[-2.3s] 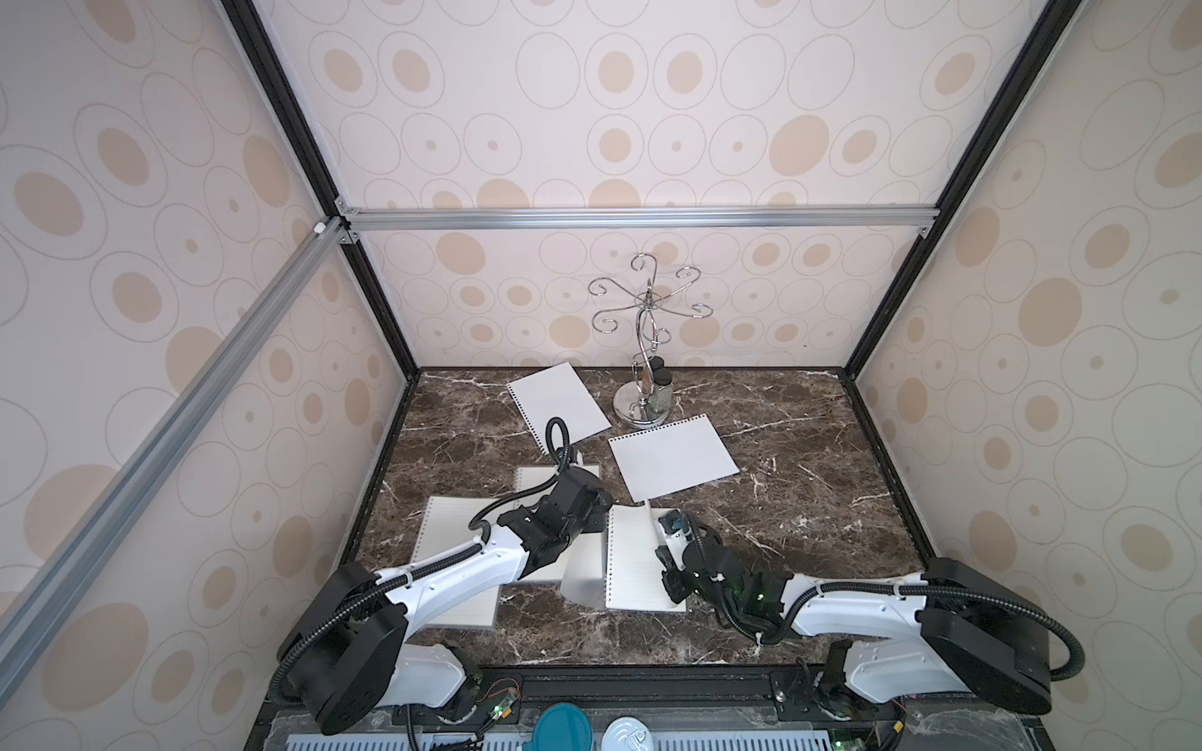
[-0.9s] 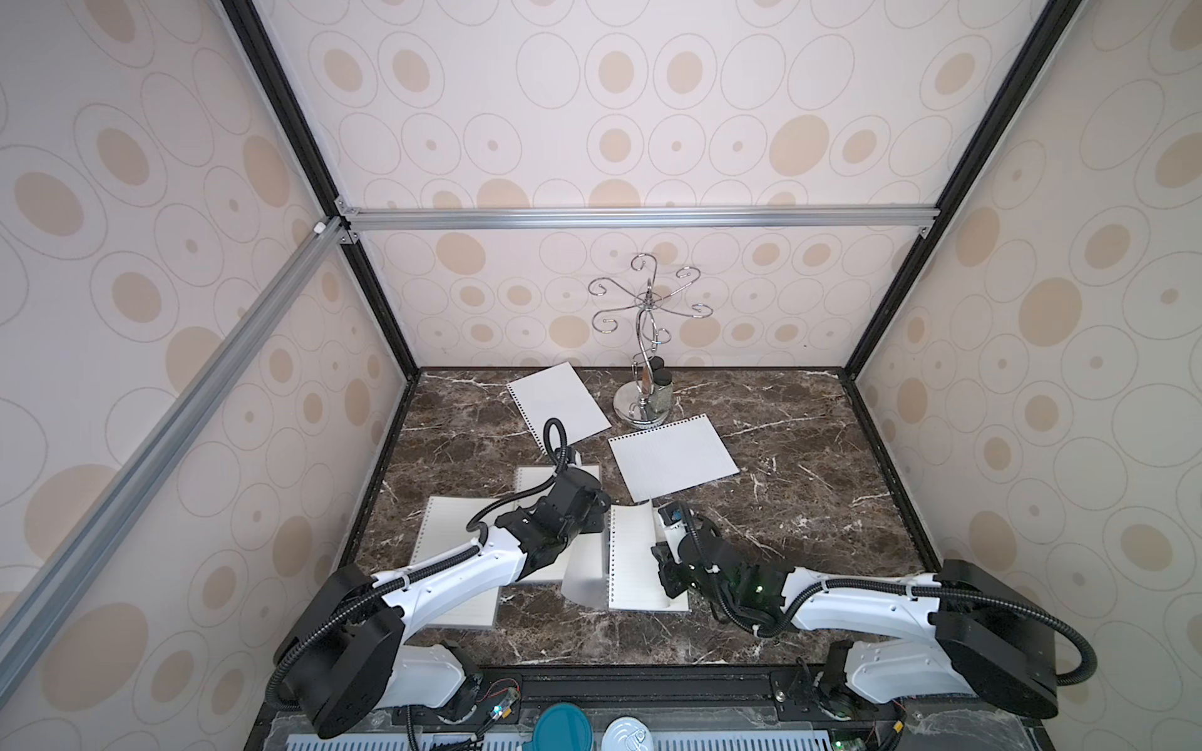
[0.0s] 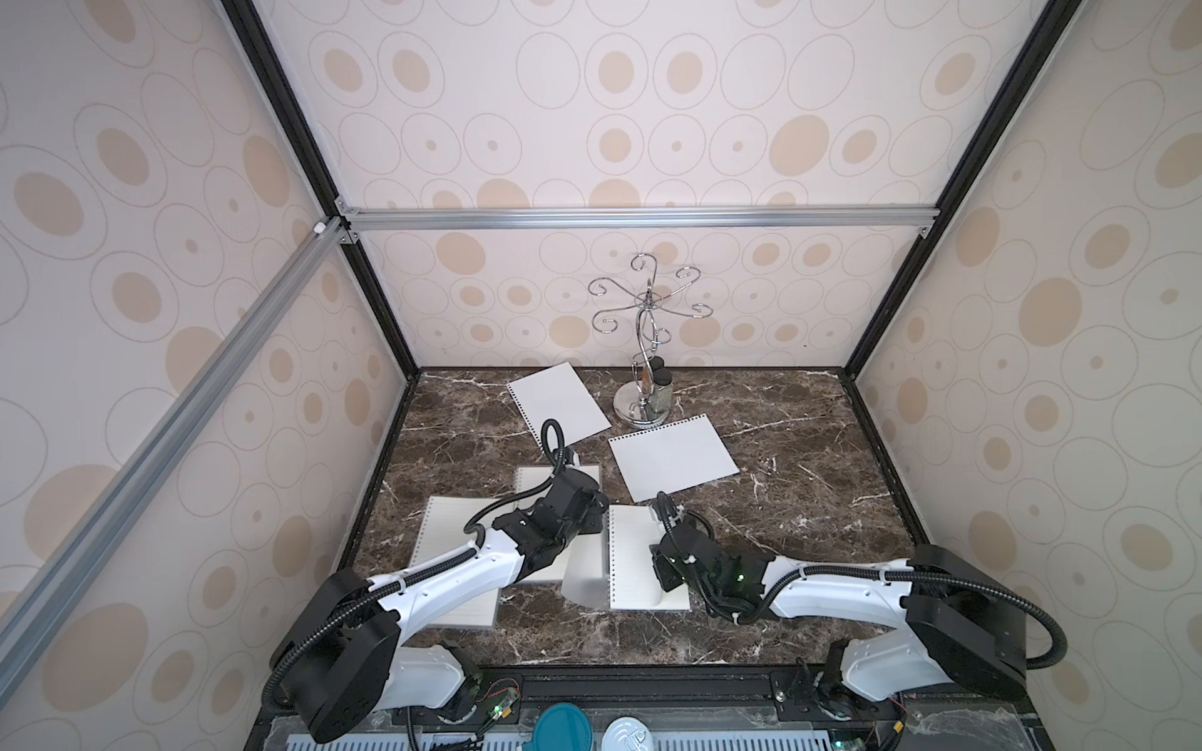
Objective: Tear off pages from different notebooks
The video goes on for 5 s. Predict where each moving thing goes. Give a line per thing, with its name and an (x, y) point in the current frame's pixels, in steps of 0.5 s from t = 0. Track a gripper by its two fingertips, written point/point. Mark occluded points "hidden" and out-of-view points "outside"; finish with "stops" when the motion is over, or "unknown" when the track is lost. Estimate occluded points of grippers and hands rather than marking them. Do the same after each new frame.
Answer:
robot's right gripper: (650, 547)/(664, 540) (659, 549)/(674, 542) (661, 550)/(666, 548) (657, 553)/(667, 548) (659, 552)/(671, 546) (661, 553)/(672, 547) (664, 552)/(674, 547) (660, 553)/(671, 548) (677, 545)/(695, 543) stops

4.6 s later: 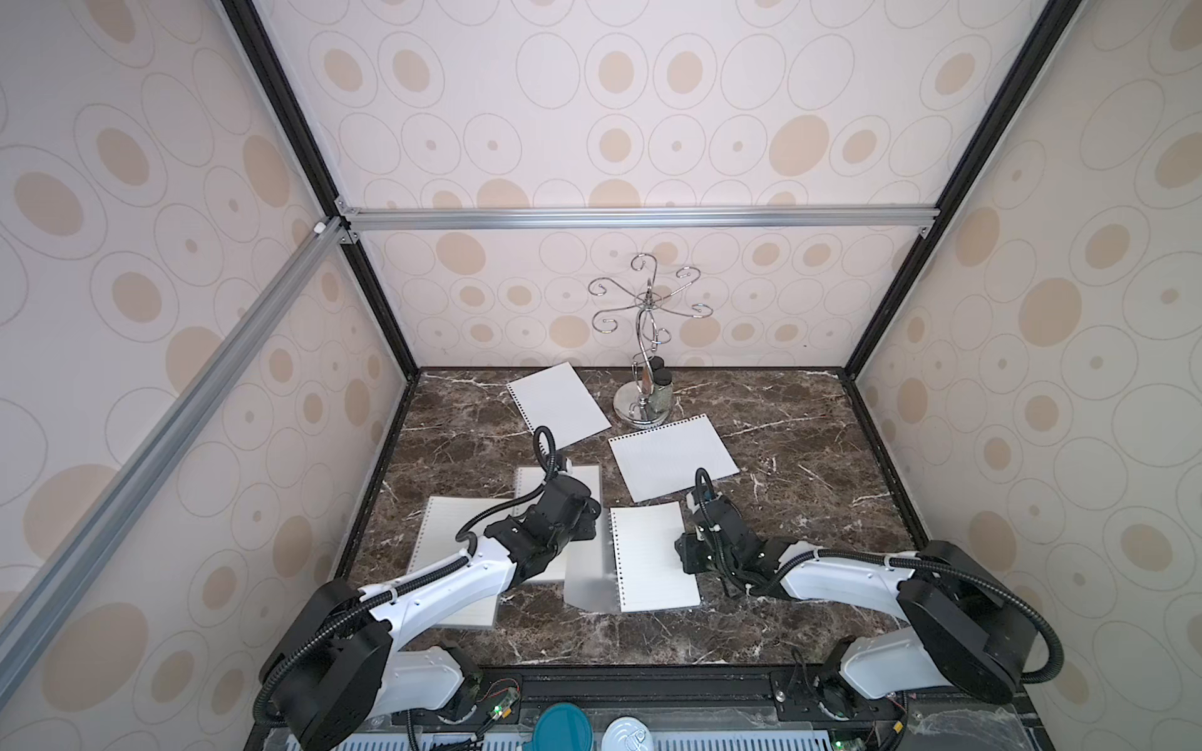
robot's left gripper: (580, 507)/(581, 507) (581, 506)/(582, 506) (581, 506)/(582, 506) (580, 507)/(581, 507) (574, 510)/(575, 510) (574, 510)/(575, 510) (575, 509)/(576, 509) (573, 508)/(575, 508) (573, 508)/(574, 507) (569, 511)/(570, 511) (555, 526)/(556, 526)
robot's right gripper: (677, 544)/(688, 543) (678, 542)/(689, 541) (680, 542)/(684, 541) (668, 539)/(672, 538) (658, 530)/(664, 529) (637, 541)/(645, 537) (629, 540)/(635, 535) (659, 531)/(672, 528) (652, 542)/(691, 527) (638, 558)/(677, 543) (640, 561)/(678, 545)

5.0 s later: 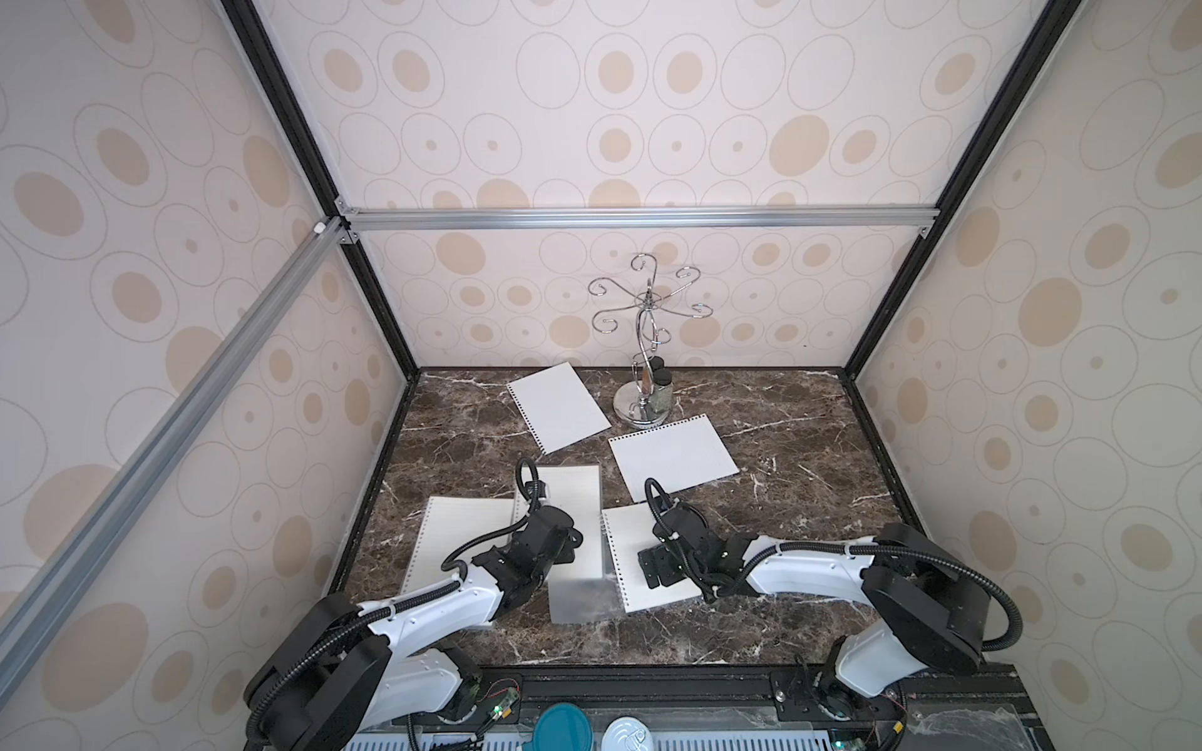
robot's right gripper: (640, 561)/(679, 546) (634, 551)/(655, 543) (605, 564)/(629, 554) (594, 572)/(602, 569) (612, 547)/(625, 540) (671, 602)/(690, 588) (691, 591)/(713, 582) (679, 579)/(694, 574) (682, 579)/(697, 574) (682, 580)/(695, 576) (677, 582)/(687, 578)

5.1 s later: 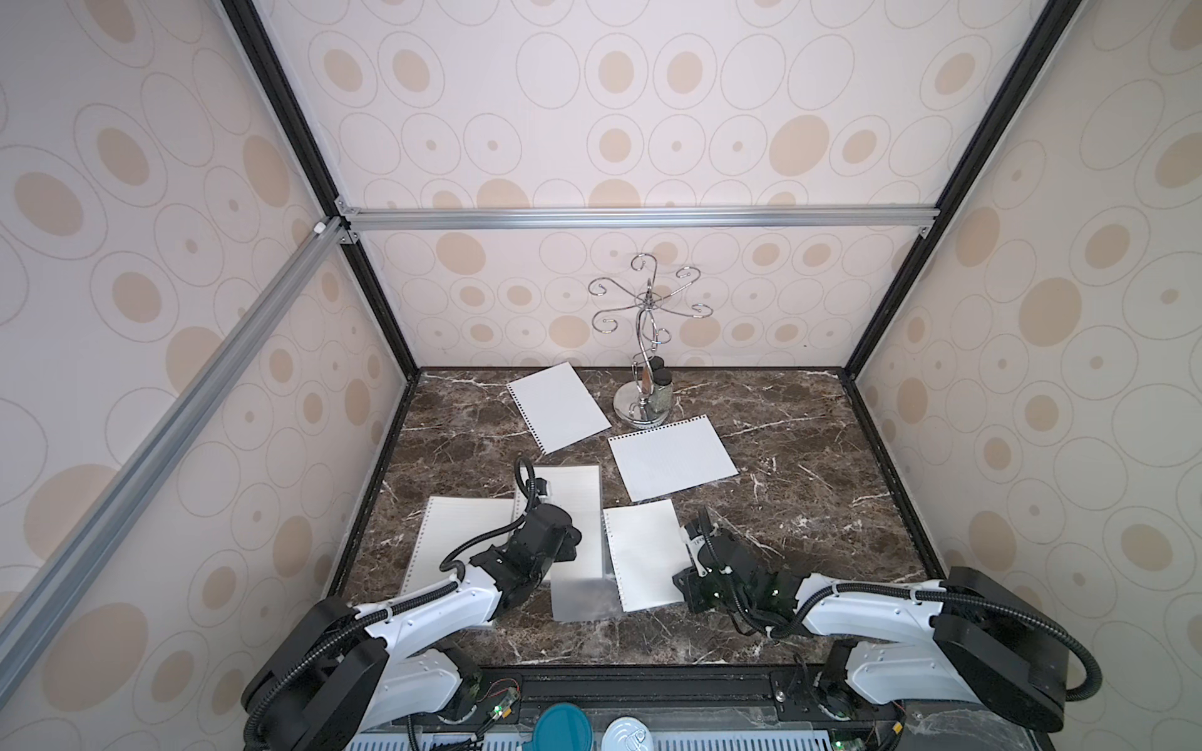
robot's right gripper: (674, 580)/(680, 578) (653, 580)/(674, 573) (629, 588)/(642, 581) (633, 585)/(647, 576) (655, 572)/(683, 561) (674, 590)/(702, 582) (673, 597)/(695, 590) (670, 593)/(693, 587) (642, 580)/(662, 575) (611, 593)/(628, 587) (618, 583)/(633, 573)

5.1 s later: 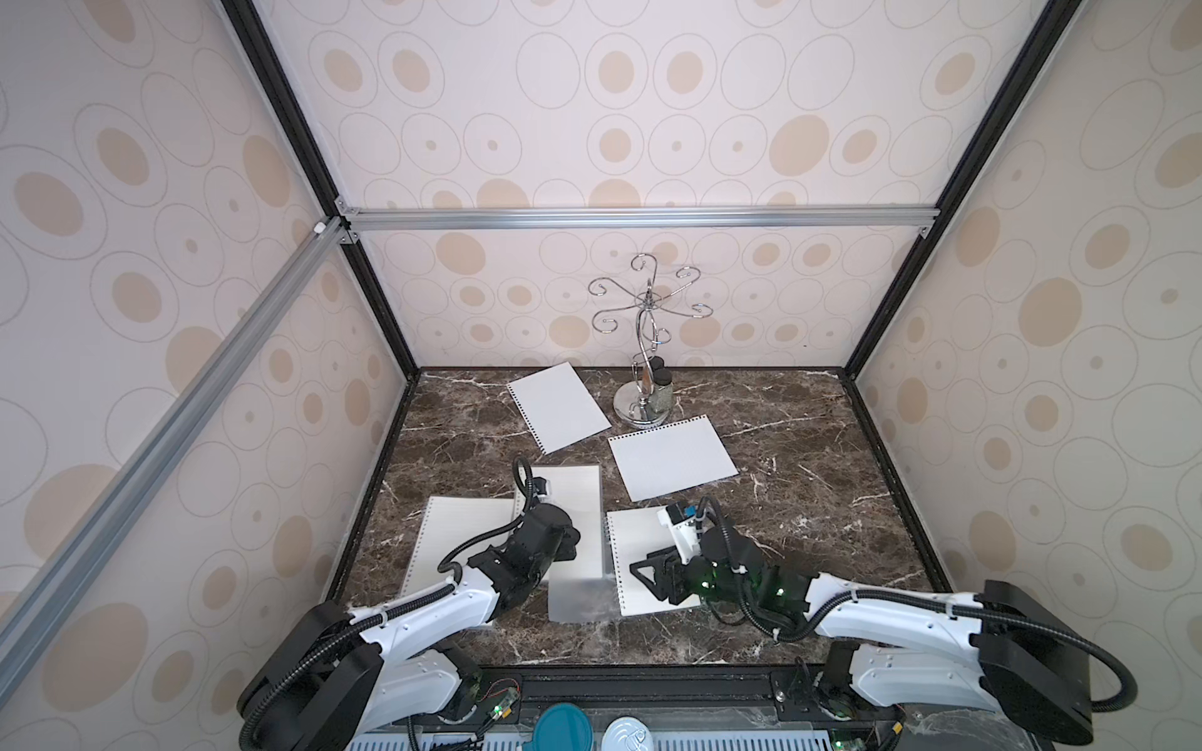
robot's right gripper: (628, 568)/(644, 559) (684, 577)/(702, 574) (691, 591)/(705, 588) (687, 596)/(697, 594) (686, 594)/(693, 593) (688, 595)/(696, 594) (689, 596)/(696, 595) (686, 595)/(694, 594) (687, 596)/(695, 594) (680, 593)/(680, 593) (666, 585)/(679, 581)

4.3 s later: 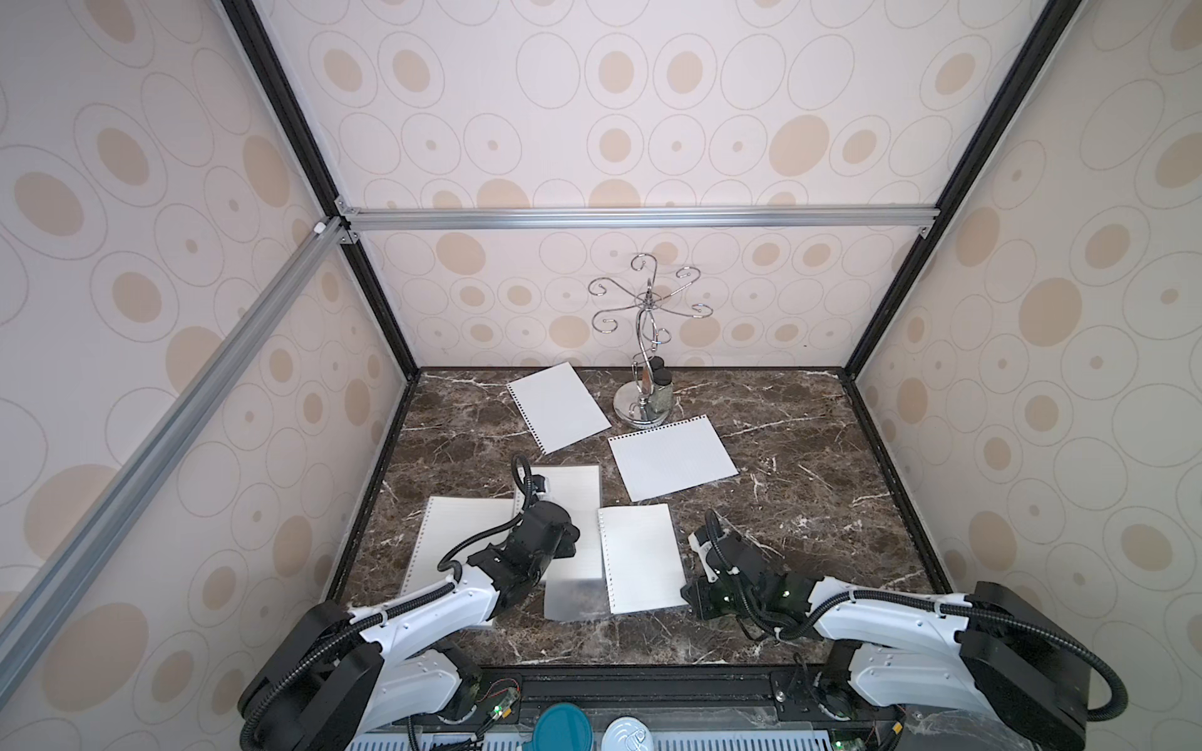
robot's right gripper: (681, 594)/(686, 593) (670, 589)/(670, 589) (659, 581)/(694, 569) (632, 578)/(672, 560) (630, 575)/(672, 556) (639, 576)/(682, 559) (643, 577)/(678, 562) (645, 560)/(657, 555) (649, 586)/(656, 582) (678, 577)/(691, 574) (679, 575)/(683, 574)

